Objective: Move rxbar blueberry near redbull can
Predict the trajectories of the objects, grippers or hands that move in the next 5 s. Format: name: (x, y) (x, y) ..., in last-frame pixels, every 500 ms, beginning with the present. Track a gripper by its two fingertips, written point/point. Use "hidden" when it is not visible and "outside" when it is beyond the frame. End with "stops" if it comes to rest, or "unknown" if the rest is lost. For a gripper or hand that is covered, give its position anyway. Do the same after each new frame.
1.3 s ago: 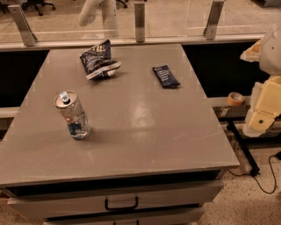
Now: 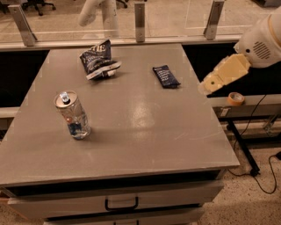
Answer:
dark blue rxbar blueberry: (166, 77) (166, 77) (166, 77) (166, 77) (166, 77) (166, 77) (166, 77) (166, 77) (167, 77) (168, 76) (167, 67)
robot gripper with yellow fingers: (202, 89)/(236, 47) (188, 76)/(227, 42) (180, 71)/(222, 41) (170, 72)/(213, 45) (154, 75)/(199, 56) (150, 77)/(199, 65) (152, 80)/(191, 73) (157, 82)/(180, 78) (160, 81)/(176, 77) (162, 81)/(175, 76) (162, 71)/(173, 65)

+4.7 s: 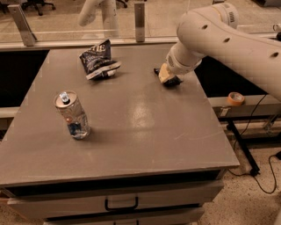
dark blue rxbar blueberry: (168, 76) (168, 66) (172, 64) (162, 72) (149, 76) (139, 82) (132, 94) (124, 107) (115, 118) (115, 129) (115, 129)
robot gripper with yellow fingers: (162, 81)/(175, 76) (163, 70)/(174, 65) (166, 68)/(177, 62) (157, 76)/(167, 69) (146, 81)/(155, 73) (137, 86)/(145, 78) (130, 99)/(137, 91) (123, 112)/(130, 103) (114, 123)/(121, 114) (107, 131)/(131, 105) (117, 125)/(152, 91)

